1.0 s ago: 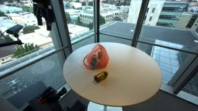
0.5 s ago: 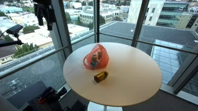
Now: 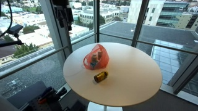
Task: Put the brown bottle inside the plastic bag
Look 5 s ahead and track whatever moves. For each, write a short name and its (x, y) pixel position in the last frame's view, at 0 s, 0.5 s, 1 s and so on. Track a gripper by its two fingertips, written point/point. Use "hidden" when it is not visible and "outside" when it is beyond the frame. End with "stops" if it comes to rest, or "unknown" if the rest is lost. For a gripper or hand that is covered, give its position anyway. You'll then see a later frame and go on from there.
brown bottle with yellow label: (101, 77) (101, 77) (101, 77) (101, 77) (101, 77) (101, 77) (101, 77) (102, 77) (101, 75) (99, 72) (94, 62)
gripper: (70, 31)/(63, 28) (89, 39)/(82, 35) (96, 50)/(90, 45) (96, 51)/(90, 45) (101, 60)/(96, 54) (103, 73)/(99, 66) (105, 79)/(100, 71) (105, 81)/(100, 73) (103, 81)/(101, 76) (101, 75)/(98, 72) (96, 65)/(93, 62)

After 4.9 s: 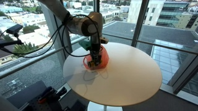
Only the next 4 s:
brown bottle with yellow label: (94, 63) (92, 57) (93, 58) (95, 60) (98, 60) stops
gripper: (96, 66)/(94, 63) (94, 59)/(91, 56) (94, 60)/(91, 58) (97, 62)/(94, 60) (100, 61)/(97, 59) (101, 61)/(96, 58) (98, 58)/(92, 55) (98, 51)/(92, 49) (97, 44)/(90, 41)

